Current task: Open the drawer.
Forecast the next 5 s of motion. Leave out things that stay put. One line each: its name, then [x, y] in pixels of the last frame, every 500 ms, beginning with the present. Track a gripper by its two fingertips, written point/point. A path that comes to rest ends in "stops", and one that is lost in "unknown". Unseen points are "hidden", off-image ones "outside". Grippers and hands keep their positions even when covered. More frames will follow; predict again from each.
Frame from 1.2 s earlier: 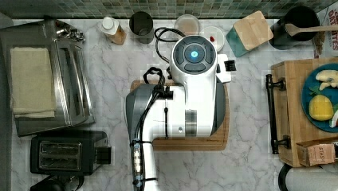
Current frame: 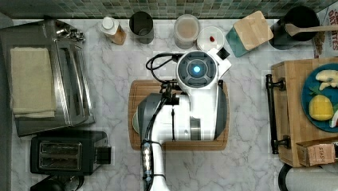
wooden drawer with black handle: [314, 112] [314, 112] [314, 112] [314, 112] [314, 112] [314, 112] [314, 112] [314, 112] [314, 112] [296, 113] [268, 115]
gripper: [212, 87]/[185, 86] [236, 95]/[211, 98] [274, 108]/[248, 108] [287, 108]/[260, 106] [277, 109]/[253, 111] [281, 113]/[257, 116] [277, 116]/[255, 116] [276, 115]/[254, 115] [276, 114]/[253, 113] [265, 114]/[243, 112] [229, 113]/[208, 112]

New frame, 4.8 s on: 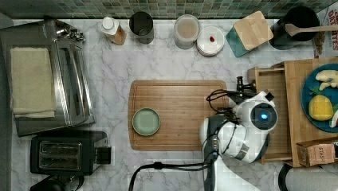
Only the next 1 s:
wooden drawer with black handle: [285, 114] [263, 115] [258, 116]
gripper: [244, 113]/[223, 111] [218, 114]/[196, 114] [218, 114]/[197, 114]

